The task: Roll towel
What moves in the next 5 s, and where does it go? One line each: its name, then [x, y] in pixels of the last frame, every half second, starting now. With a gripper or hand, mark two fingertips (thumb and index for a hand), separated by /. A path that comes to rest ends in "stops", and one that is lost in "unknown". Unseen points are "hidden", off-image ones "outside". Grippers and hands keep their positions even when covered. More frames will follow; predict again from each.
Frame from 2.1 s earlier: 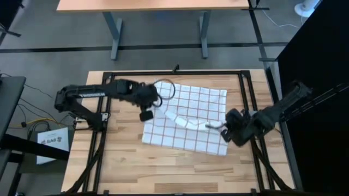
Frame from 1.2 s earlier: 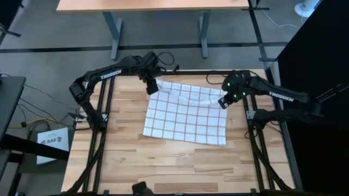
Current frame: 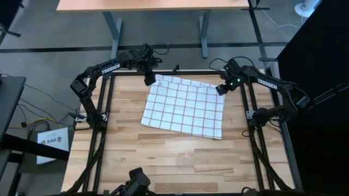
white checkered towel: [184, 107] [184, 107] [184, 107] [184, 107] [184, 107] [184, 107] [184, 107] [184, 107] [185, 107] [189, 105] [193, 102]
left gripper: [155, 76]/[156, 75] [154, 78]/[157, 75] [153, 80]/[160, 75] [154, 79]/[164, 72] [159, 79]/[170, 72] [164, 78]/[176, 71] [166, 78]/[178, 71] stops
right gripper: [220, 87]/[220, 85] [219, 87]/[220, 85] [218, 87]/[219, 85] [219, 88]/[220, 86] [218, 88]/[219, 86] [218, 89]/[218, 86] [218, 89]/[218, 87] [218, 89]/[218, 87] [217, 86]/[217, 84] [221, 82]/[221, 80] [223, 77]/[223, 75]

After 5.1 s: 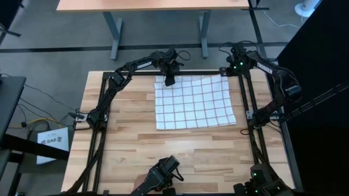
left gripper: [167, 78]/[180, 72] [166, 78]/[179, 72] [165, 78]/[178, 72] [164, 78]/[176, 73] [163, 77]/[175, 73] [164, 78]/[176, 73] [163, 78]/[175, 73] [162, 78]/[173, 74] [164, 78]/[169, 76] [165, 77]/[167, 76] [163, 77]/[166, 76]
right gripper: [223, 76]/[224, 73] [225, 77]/[224, 73] [221, 77]/[219, 73] [218, 77]/[214, 73] [216, 76]/[211, 71] [216, 75]/[212, 73] stops
hand on the left: [156, 186]/[156, 174] [156, 185]/[157, 173] [153, 186]/[155, 174] [151, 188]/[152, 175] [150, 189]/[152, 177] [151, 190]/[153, 178] [149, 189]/[152, 177] [146, 187]/[148, 174] [146, 188]/[149, 175] [144, 188]/[148, 175] [143, 188]/[146, 174]

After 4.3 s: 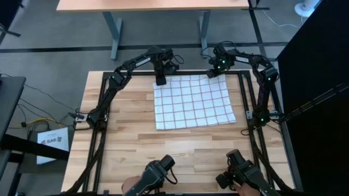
white checkered towel: [193, 101] [192, 101] [191, 101] [190, 100] [190, 100] [190, 100] [188, 99] [186, 97] stops
left gripper: [165, 77]/[167, 76] [164, 77]/[166, 76] [163, 76]/[165, 75] [162, 76]/[164, 75] [161, 76]/[164, 74] [160, 77]/[168, 72] [160, 75]/[168, 70] [159, 71]/[165, 68] [159, 67]/[161, 65] [159, 66]/[166, 58] [160, 83]/[169, 78]
right gripper: [216, 75]/[214, 74] [216, 75]/[214, 74] [216, 76]/[214, 74] [216, 76]/[214, 75] [216, 76]/[214, 75] [216, 76]/[214, 75] [216, 76]/[214, 75] [216, 76]/[214, 75] [216, 76]/[214, 75] [217, 77]/[215, 76] [213, 92]/[211, 89]
hand on the left: [145, 188]/[148, 175] [144, 188]/[147, 175] [142, 188]/[145, 174] [140, 188]/[143, 173] [140, 188]/[142, 173] [140, 189]/[142, 175] [139, 186]/[141, 172] [139, 180]/[139, 166] [139, 174]/[137, 160] [138, 186]/[135, 171] outside

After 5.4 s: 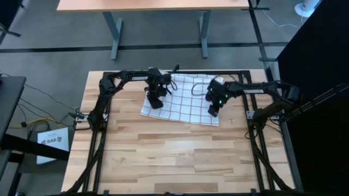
white checkered towel: [183, 99] [189, 108] [194, 114] [196, 118] [195, 121] [188, 126] stops
left gripper: [160, 97]/[171, 94] [157, 115]/[167, 113] [158, 117]/[169, 114] [162, 112]/[174, 107] [160, 123]/[171, 118] [153, 130]/[164, 126] [153, 104]/[163, 97] [153, 98]/[164, 90] [154, 98]/[166, 89] [154, 98]/[167, 90] [156, 99]/[169, 91]
right gripper: [210, 103]/[208, 100] [215, 119]/[210, 116] [218, 122]/[213, 118] [219, 115]/[215, 109] [219, 107]/[214, 100] [215, 105]/[210, 97] [212, 102]/[206, 94] [216, 100]/[209, 94] [218, 100]/[210, 94] stops

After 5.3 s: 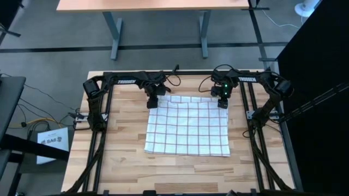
right gripper: [219, 100]/[212, 96] [220, 100]/[213, 96] [220, 101]/[213, 97] [223, 100]/[216, 92] [223, 99]/[216, 91] [223, 99]/[216, 91] [223, 99]/[216, 91] [223, 99]/[216, 91] [223, 99]/[216, 91] [223, 99]/[216, 91] [223, 96]/[217, 88]

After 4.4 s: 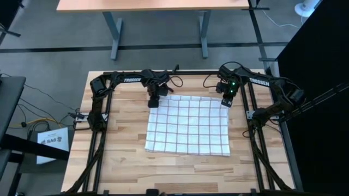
white checkered towel: [188, 125] [187, 122] [185, 119] stops
left gripper: [160, 98]/[174, 91] [158, 95]/[171, 88] [157, 92]/[169, 84] [153, 90]/[164, 82] [156, 88]/[168, 79] [158, 88]/[170, 79] [158, 89]/[171, 81] [158, 90]/[171, 82] [157, 91]/[170, 84] [156, 92]/[170, 85] [154, 94]/[168, 88]
right gripper: [223, 99]/[216, 91] [223, 96]/[217, 88] [223, 94]/[218, 85] [226, 94]/[221, 85] [226, 95]/[221, 86] [226, 95]/[221, 86] [226, 95]/[221, 86] [226, 95]/[221, 86] [226, 94]/[221, 86] [226, 95]/[221, 87] [227, 97]/[222, 90]

